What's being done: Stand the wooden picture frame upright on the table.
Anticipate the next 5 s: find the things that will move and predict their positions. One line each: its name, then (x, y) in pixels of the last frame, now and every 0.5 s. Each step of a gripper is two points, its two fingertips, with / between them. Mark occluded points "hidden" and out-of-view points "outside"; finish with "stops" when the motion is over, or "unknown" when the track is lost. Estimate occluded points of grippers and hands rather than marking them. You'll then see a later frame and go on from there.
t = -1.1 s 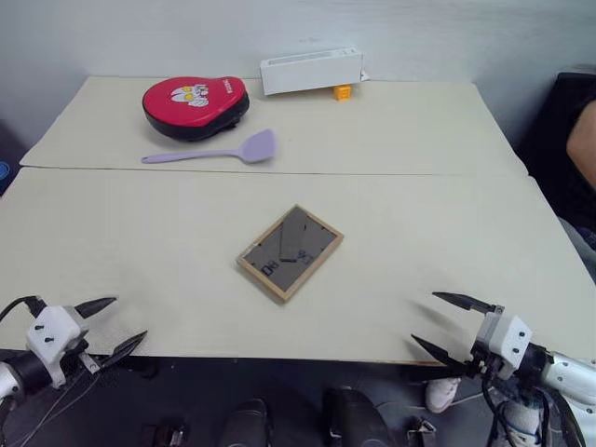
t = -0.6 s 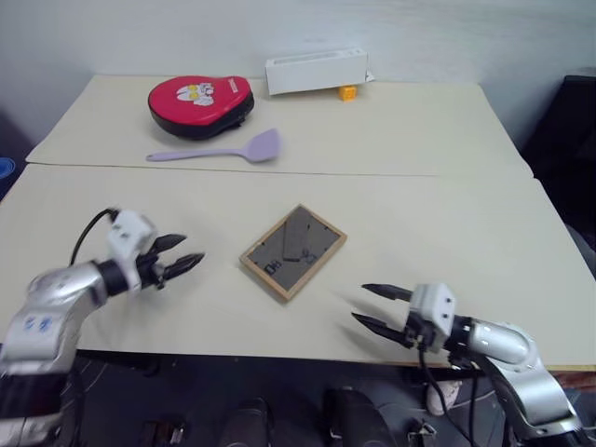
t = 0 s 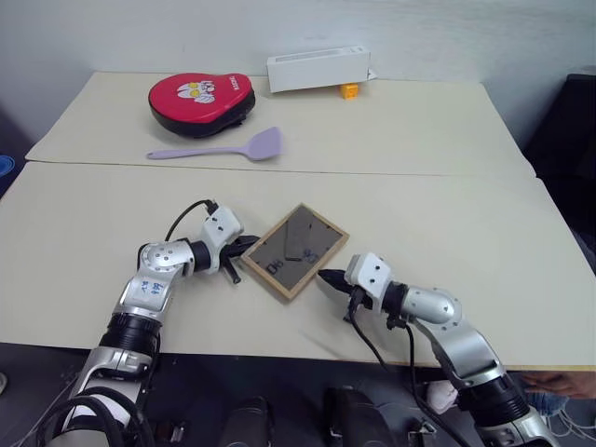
wooden picture frame: (295, 251) (303, 255) (308, 257) (306, 256) (308, 251) (305, 241) (303, 230) (305, 228) (310, 243) (305, 254) (304, 258)
left gripper: (259, 238)/(258, 242) (245, 258)/(245, 261) (239, 272)/(242, 273) (276, 272)/(285, 268) (290, 265)/(300, 262) (286, 260)/(295, 261) (282, 255)/(290, 261) (280, 256)/(288, 264) (285, 274)/(293, 277) (278, 280)/(286, 277) (277, 277)/(285, 272)
right gripper: (318, 271)/(318, 274) (339, 270)/(339, 272) (352, 273)/(352, 276) (335, 283)/(335, 286) (334, 277)/(333, 283) (323, 257)/(317, 275) (312, 236)/(300, 266) (314, 224)/(300, 262) (328, 235)/(319, 283) (338, 230)/(335, 275) (333, 227)/(334, 262)

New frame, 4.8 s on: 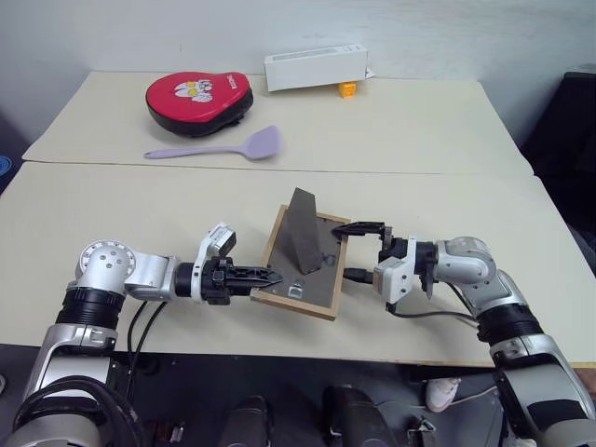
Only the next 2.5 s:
wooden picture frame: (303, 261) (307, 255) (323, 217) (365, 182) (373, 186) (381, 192)
left gripper: (276, 282)/(283, 277) (280, 269)/(288, 264) (219, 230)/(233, 238) (209, 218)/(229, 254) (223, 230)/(240, 269) (225, 242)/(241, 282)
right gripper: (332, 230)/(333, 271) (336, 223)/(336, 249) (346, 215)/(340, 231) (368, 219)/(354, 229) (376, 226)/(357, 240) (392, 239)/(372, 260)

